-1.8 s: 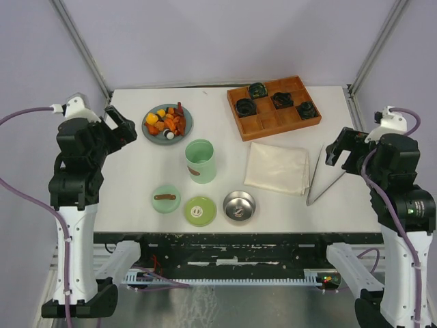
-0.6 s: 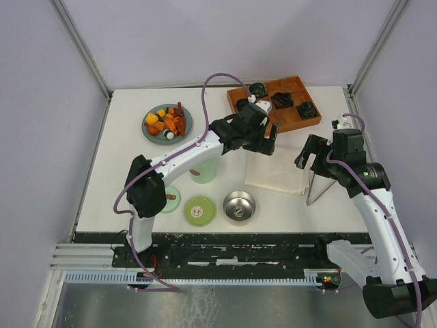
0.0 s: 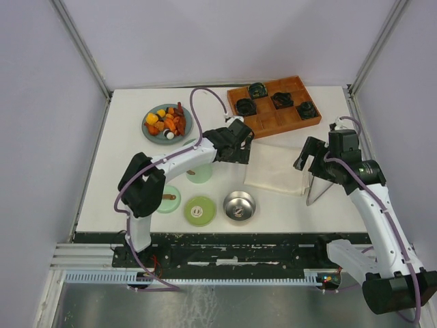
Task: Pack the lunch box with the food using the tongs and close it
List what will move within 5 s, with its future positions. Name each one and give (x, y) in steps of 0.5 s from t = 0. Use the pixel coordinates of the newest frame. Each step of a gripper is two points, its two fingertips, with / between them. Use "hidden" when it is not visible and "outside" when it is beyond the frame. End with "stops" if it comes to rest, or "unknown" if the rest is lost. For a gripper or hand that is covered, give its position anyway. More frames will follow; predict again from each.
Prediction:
mint green cylindrical lunch box: (197, 161) (165, 161) (150, 161) (147, 159) (143, 158) (139, 160) (132, 163) (127, 166) stops
robot's left gripper: (220, 156)/(243, 159) (185, 159)/(207, 155) (142, 166)/(162, 154) (138, 163)/(157, 149) (164, 138)/(183, 127) (150, 136)/(169, 126) (140, 144)/(157, 133) (155, 149)/(164, 138) (159, 152)/(165, 143) (162, 151)/(166, 143) (162, 149)/(166, 139)
robot's right gripper: (295, 164)/(317, 172) (293, 169)/(314, 177) (290, 171)/(312, 180) (290, 173)/(312, 182) (289, 175)/(311, 183) (290, 176)/(312, 184) (290, 178)/(312, 185) (288, 173)/(309, 180) stops

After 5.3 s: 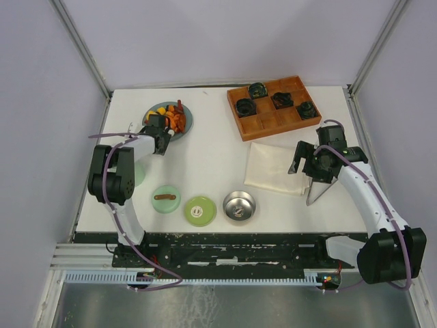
blue-grey plate of food: (168, 122) (168, 121) (168, 120) (169, 120) (169, 120) (169, 120) (169, 120) (172, 121) (183, 129) (199, 140) (204, 143)
red-brown drumstick-shaped food piece: (180, 106) (180, 106) (181, 105) (182, 105) (182, 105) (182, 105) (182, 105) (186, 107) (198, 114) (214, 125) (219, 128)
robot's left gripper: (163, 148)/(166, 139) (165, 141)/(165, 139) (170, 142)/(170, 142) (173, 151)/(177, 146) (147, 123)/(159, 112) (131, 128)/(144, 116) (127, 131)/(142, 120) (127, 135)/(142, 124) (131, 139)/(146, 129) (136, 145)/(151, 135) (141, 148)/(155, 138)
robot's right gripper: (289, 172)/(311, 179) (290, 173)/(311, 180) (290, 174)/(311, 181) (281, 170)/(300, 178) (232, 134)/(244, 142) (196, 117)/(205, 124) (190, 123)/(195, 127) (192, 125)/(192, 125) (210, 136)/(210, 136) (224, 148)/(224, 148) (223, 144)/(234, 147)

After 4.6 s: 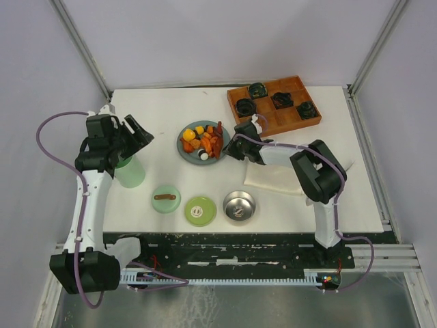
wooden compartment tray: (274, 108) (274, 108) (274, 108) (274, 108) (275, 109) (276, 109) (277, 109) (278, 110) (281, 110) (286, 111) (291, 112)
robot's left gripper: (138, 146)/(152, 136) (142, 147)/(157, 137) (152, 147)/(167, 138) (160, 148)/(176, 138) (168, 151)/(184, 142) (168, 150)/(184, 141) (167, 149)/(184, 140) (166, 149)/(183, 140) (165, 150)/(183, 141) (164, 150)/(182, 141) (162, 151)/(180, 141)
robot's right gripper: (224, 150)/(228, 152) (224, 137)/(235, 139) (222, 124)/(235, 125) (225, 121)/(237, 123) (228, 122)/(241, 125) (266, 97)/(281, 101) (317, 117)/(335, 126) (318, 116)/(336, 125) (328, 133)/(346, 144) (314, 112)/(333, 122) (233, 115)/(250, 121)

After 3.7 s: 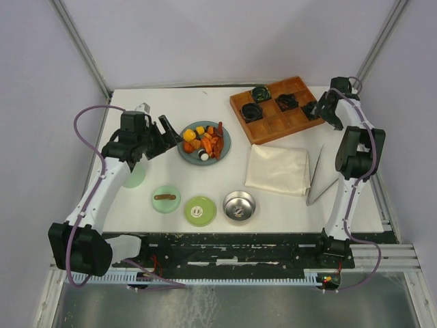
blue-grey plate of food: (204, 143) (204, 143) (205, 143) (205, 143) (205, 143) (205, 143) (205, 143) (210, 141) (225, 136) (233, 134) (232, 134)
wooden compartment tray: (278, 110) (283, 111) (288, 111) (293, 112) (298, 113) (303, 114) (308, 114) (311, 115) stops
red-brown drumstick-shaped food piece: (220, 128) (220, 128) (220, 128) (220, 128) (220, 128) (220, 128) (220, 128) (224, 127) (238, 122) (244, 119) (244, 119)
robot's left gripper: (165, 149)/(183, 140) (165, 150)/(183, 141) (163, 150)/(181, 141) (162, 151)/(180, 141) (165, 158)/(183, 148) (169, 160)/(187, 151) (173, 155)/(189, 145) (183, 154)/(198, 143) (208, 147)/(222, 137) (206, 149)/(222, 139) (194, 148)/(211, 140)
robot's right gripper: (319, 119)/(336, 129) (332, 134)/(349, 145) (273, 102)/(291, 109) (225, 122)/(242, 127) (237, 119)/(256, 122) (253, 115)/(272, 120) (254, 105)/(271, 110) (278, 117)/(298, 119) (286, 140)/(307, 145) (317, 163)/(339, 173) (316, 188)/(335, 201)

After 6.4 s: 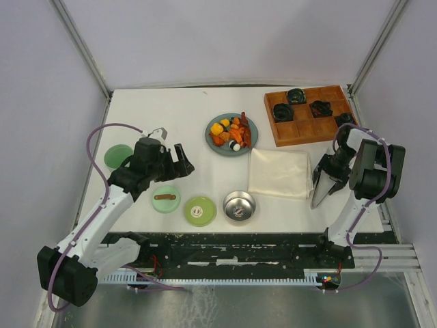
metal tongs: (327, 176) (334, 170) (340, 165) (332, 169) (318, 168) (300, 160) (276, 151) (263, 137) (257, 127) stops
robot's left gripper: (173, 172)/(193, 168) (174, 174)/(194, 170) (172, 176)/(192, 172) (165, 174)/(186, 171) (160, 173)/(181, 169) (151, 172)/(174, 167) (147, 173)/(170, 167) (153, 176)/(175, 171) (156, 177)/(178, 172) (160, 178)/(181, 173) (160, 178)/(182, 174)
robot's right gripper: (314, 185)/(329, 194) (320, 183)/(332, 190) (333, 171)/(346, 179) (322, 173)/(335, 179) (303, 181)/(316, 183) (295, 170)/(306, 170) (272, 161)/(283, 158) (259, 147)/(270, 145) (252, 135)/(261, 133) stops

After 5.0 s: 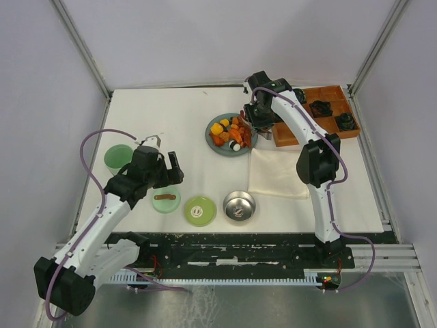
metal tongs: (257, 126) (258, 125) (259, 122) (255, 116) (253, 119) (254, 119) (259, 114) (266, 117) (272, 156) (266, 195) (255, 201)
red-brown drumstick-shaped food piece: (243, 117) (244, 119) (244, 119) (244, 119) (245, 120) (245, 120) (246, 113) (250, 115) (246, 154) (239, 200) (230, 206)
robot's right gripper: (253, 135)/(260, 133) (255, 134)/(260, 133) (257, 130)/(266, 128) (251, 120)/(260, 120) (249, 126)/(257, 126) (251, 126)/(256, 126) (256, 121)/(261, 122) (262, 124)/(266, 124) (269, 162)/(273, 162) (263, 206)/(267, 204) (252, 211)/(256, 210)

